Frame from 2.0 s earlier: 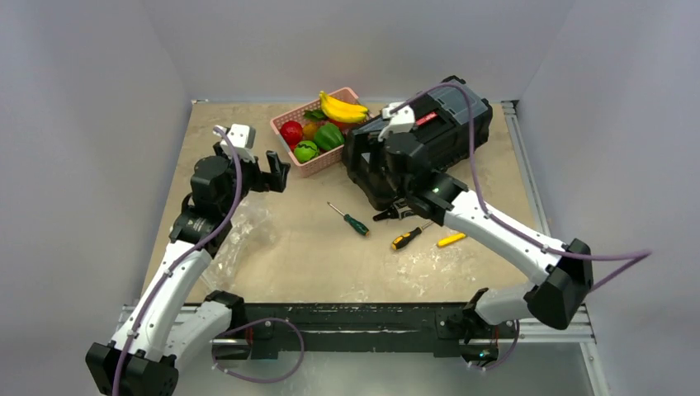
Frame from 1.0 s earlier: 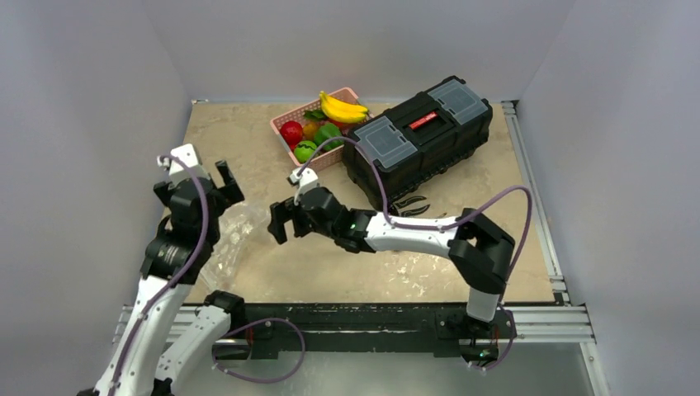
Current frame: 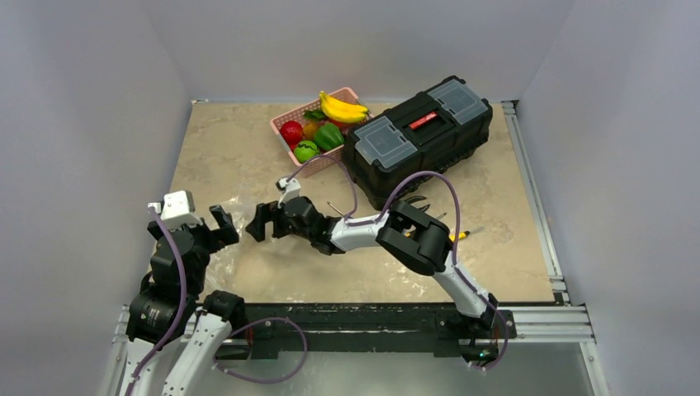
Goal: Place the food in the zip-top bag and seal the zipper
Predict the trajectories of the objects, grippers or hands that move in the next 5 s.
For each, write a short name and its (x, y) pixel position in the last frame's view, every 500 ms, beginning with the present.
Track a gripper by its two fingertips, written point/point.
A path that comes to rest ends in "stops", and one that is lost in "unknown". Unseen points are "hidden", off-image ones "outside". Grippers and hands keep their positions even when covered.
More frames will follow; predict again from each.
clear zip-top bag: (226, 241) (226, 241) (283, 199) (302, 191) (315, 186) (319, 182) (318, 182) (299, 189) (217, 212) (229, 229) (252, 231)
robot's left gripper: (191, 224)/(228, 214) (192, 223)/(228, 214) (209, 219)/(245, 214) (262, 231)/(284, 228) (282, 222)/(292, 221) (286, 216)/(290, 213) (289, 215)/(292, 213) (275, 212)/(275, 212) (181, 227)/(181, 227) (260, 214)/(260, 214) (281, 219)/(281, 219)
robot's right gripper: (245, 229)/(269, 220) (246, 220)/(246, 220) (315, 183)/(315, 183) (361, 160)/(361, 160) (369, 165)/(369, 165) (364, 165)/(364, 165) (362, 164)/(362, 164) (347, 180)/(349, 180) (304, 216)/(323, 208) (294, 224)/(311, 216) (288, 227)/(302, 226)

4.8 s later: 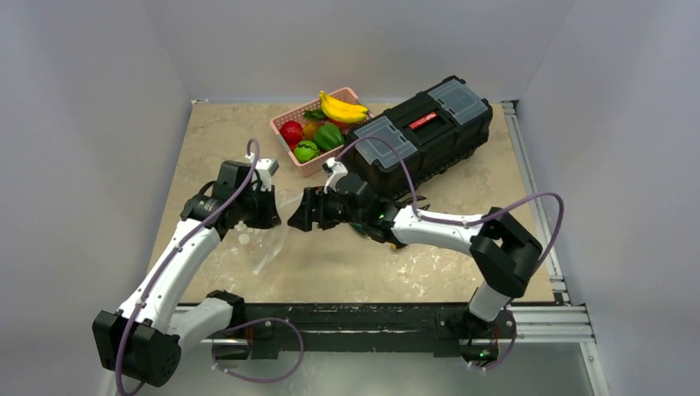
clear zip-top bag: (252, 232) (252, 229) (249, 225) (244, 223) (242, 226) (240, 228) (234, 230) (227, 227) (229, 225) stops
black toolbox: (418, 140) (418, 140) (418, 140) (418, 140) (418, 140) (418, 140) (418, 140) (418, 140) (419, 140) (432, 141) (441, 143)
robot's left gripper: (280, 221)/(280, 221) (280, 217)/(280, 217) (260, 211)/(265, 212) (250, 212)/(259, 213) (245, 214)/(247, 214) (238, 213)/(238, 213) (236, 216)/(236, 216) (229, 218)/(229, 218) (232, 218)/(232, 218) (235, 217)/(235, 217) (239, 216)/(239, 216)
robot's right gripper: (288, 223)/(306, 219) (282, 228)/(290, 228) (271, 220)/(271, 220) (268, 224)/(268, 224) (262, 227)/(262, 227) (276, 220)/(286, 216) (279, 203)/(303, 190) (288, 159)/(314, 146) (314, 156)/(334, 144) (335, 165)/(356, 155) (334, 171)/(356, 160)

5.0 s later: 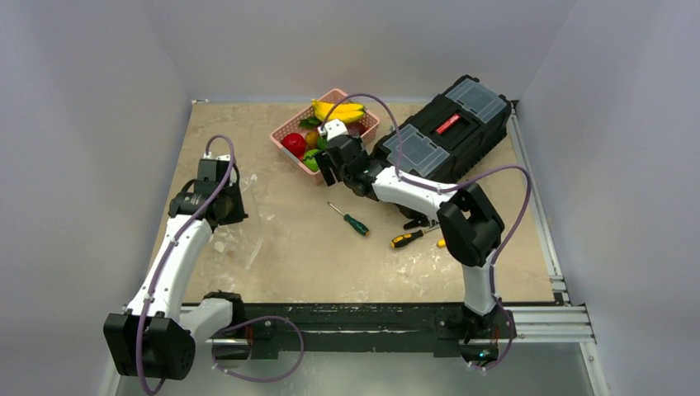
clear zip-top bag: (234, 224) (235, 223) (235, 219) (234, 204) (238, 205) (244, 209) (248, 214) (251, 219) (257, 226) (271, 232) (281, 235)
pink plastic basket: (325, 136) (325, 137) (329, 143) (327, 155) (321, 171) (319, 174) stops
green bell pepper: (330, 143) (336, 139) (338, 149) (338, 163) (334, 177) (329, 184) (326, 186) (325, 185) (324, 176) (320, 174) (313, 187)
small green toy watermelon: (314, 161) hidden hidden hidden hidden (315, 206) stops
yellow bananas: (338, 112) (337, 112) (342, 120) (340, 133) (330, 146) stops
red apple: (293, 143) (292, 143) hidden (292, 172) (288, 186) stops
orange toy pineapple: (311, 131) hidden (318, 141) (315, 152) (307, 171) (304, 176) stops
dark purple fruit: (354, 130) (353, 131) (358, 140) (356, 153) (349, 164) hidden hidden hidden hidden hidden hidden
robot's left gripper: (240, 216)/(240, 216) (241, 215)/(241, 215) (241, 214)/(241, 214) (237, 187)/(237, 187) (245, 197)/(245, 197) (253, 197)/(253, 197) (259, 198)/(259, 198) (264, 210)/(264, 210) (272, 213)/(272, 213) (284, 217)/(284, 217) (290, 223)/(290, 223)
robot's right gripper: (330, 170)/(352, 159) (299, 162)/(312, 154) (302, 173)/(306, 171) (308, 199)/(310, 198) (304, 222)/(309, 217) (294, 190)/(315, 177) (308, 180)/(332, 164) (313, 185)/(329, 172) (311, 172)/(328, 161) (305, 169)/(322, 160) (294, 199)/(301, 187)

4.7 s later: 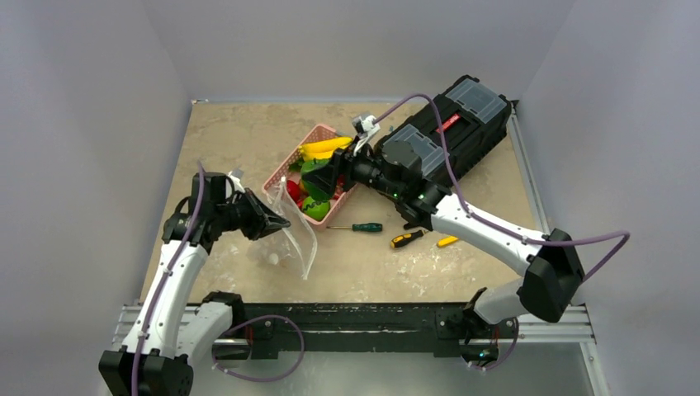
green bell pepper: (317, 178) (309, 194) (300, 210) (304, 217) (306, 218) (308, 220) (310, 223) (308, 227) (293, 241) (289, 243) (286, 241)
robot's left gripper: (289, 223)/(289, 223) (290, 222)/(290, 222) (287, 222)/(287, 222) (288, 221)/(288, 221) (290, 221)/(290, 221) (292, 220)/(292, 220) (291, 218)/(291, 218) (291, 217)/(291, 217) (291, 217)/(291, 217) (286, 219)/(286, 219) (248, 229)/(248, 229)
robot's right gripper: (305, 175)/(319, 165) (289, 218)/(292, 204) (288, 212)/(294, 199) (292, 217)/(301, 205) (291, 223)/(304, 209) (292, 217)/(308, 203) (299, 213)/(311, 204) (294, 223)/(312, 209) (296, 206)/(312, 193) (300, 232)/(313, 222) (277, 199)/(277, 199)

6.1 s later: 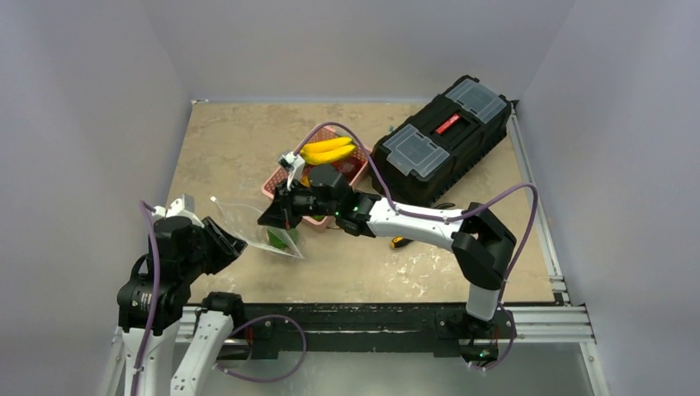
clear zip-top bag: (262, 230) (260, 229) (257, 229) (254, 231) (246, 246) stops
green bell pepper: (281, 236) (277, 237) (273, 239) (264, 245) (232, 274) (231, 275) (231, 274) stops
robot's left gripper: (239, 247)/(244, 243) (253, 249)/(263, 238) (249, 247)/(257, 234) (238, 230)/(238, 230) (242, 239)/(242, 239) (247, 235)/(247, 235) (251, 235)/(251, 235) stops
robot's right gripper: (257, 221)/(257, 221) (256, 221)/(256, 221) (254, 219)/(254, 219) (251, 219)/(251, 219) (252, 229)/(255, 227) (270, 191)/(289, 178) (292, 187)/(319, 175) (300, 199)/(326, 187) (307, 208)/(331, 196) stops

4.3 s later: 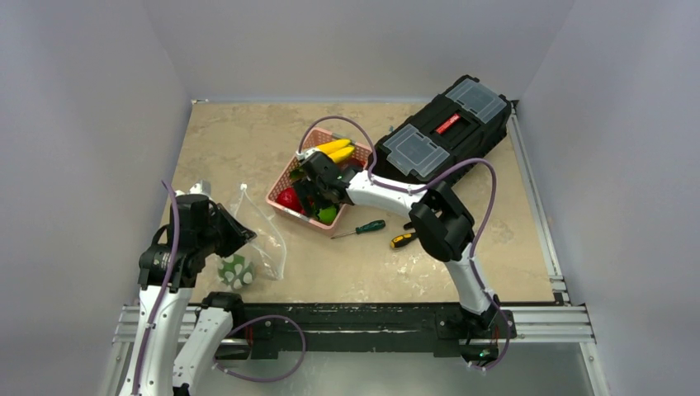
clear zip-top bag: (249, 243) (251, 244) (252, 244) (254, 246) (258, 242) (264, 245) (270, 246) (270, 246) (274, 238) (281, 237) (279, 242)
green bell pepper: (235, 271) (235, 271) (236, 271) (236, 273) (242, 269) (252, 266) (264, 270) (264, 270) (271, 261) (280, 258) (276, 264)
small green toy watermelon: (326, 212) (322, 216) (323, 216) (321, 214) (302, 186) (270, 221) (281, 212) (279, 218) (285, 229) (290, 221) (288, 232)
robot's left gripper: (254, 234)/(254, 234) (256, 235)/(256, 235) (257, 236)/(257, 236) (262, 239)/(262, 239) (265, 234)/(265, 234) (269, 234)/(269, 234) (272, 234)/(272, 234) (272, 234)/(272, 234) (270, 233)/(270, 233) (277, 233)/(277, 233) (278, 234)/(278, 234)
robot's right gripper: (307, 209)/(330, 197) (304, 212)/(328, 198) (310, 212)/(328, 201) (307, 211)/(325, 200) (290, 186)/(308, 173) (263, 222)/(273, 205) (270, 212)/(286, 198) (268, 219)/(283, 206) (277, 237)/(287, 220) (281, 222)/(295, 205) (272, 226)/(287, 211)

